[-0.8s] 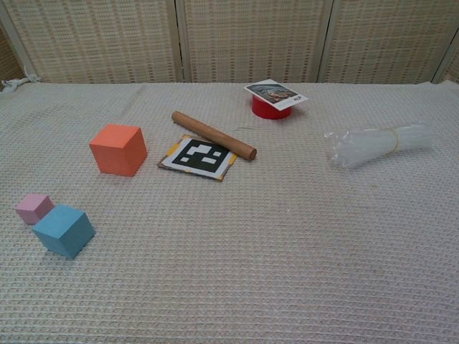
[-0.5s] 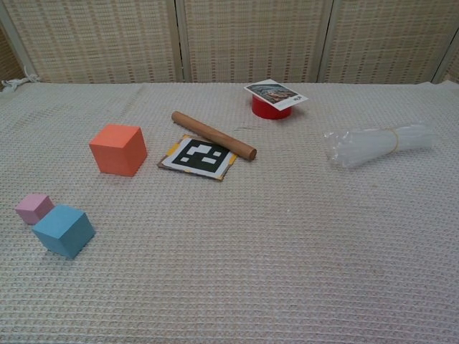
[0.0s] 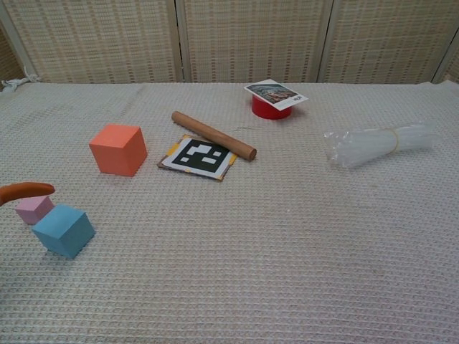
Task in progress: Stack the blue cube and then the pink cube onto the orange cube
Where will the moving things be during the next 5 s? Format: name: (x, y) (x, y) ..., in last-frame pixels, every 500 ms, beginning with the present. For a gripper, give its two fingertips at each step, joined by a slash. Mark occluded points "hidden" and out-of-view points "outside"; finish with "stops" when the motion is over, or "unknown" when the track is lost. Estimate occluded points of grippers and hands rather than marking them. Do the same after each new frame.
blue cube: (64, 230) (64, 229) (61, 216) (57, 169) (84, 119) (115, 113) (117, 118) (116, 120) (114, 122) stops
gripper with orange fingertips: (0, 251)/(54, 189) (25, 241)/(66, 199) (34, 223)/(68, 192) (30, 177)/(59, 145) (63, 123)/(84, 97) (97, 115)/(116, 93) (101, 119)/(120, 98) (100, 122)/(121, 100) (98, 123)/(119, 102) (97, 123)/(125, 94) (62, 151)/(101, 106)

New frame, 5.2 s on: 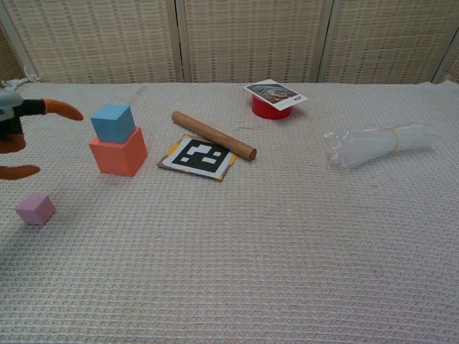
pink cube: (36, 209) (36, 209) (36, 209) (36, 209) (27, 192) (45, 112) (98, 90) (109, 98) (106, 104) stops
gripper with orange fingertips: (39, 169)/(82, 118) (2, 232)/(41, 176) (16, 224)/(40, 193) (27, 217)/(42, 194) (19, 198)/(32, 176) (36, 116)/(48, 95) (92, 92)/(102, 74) (105, 100)/(114, 83) (102, 105)/(113, 87) (90, 106)/(110, 74) (32, 117)/(58, 67)

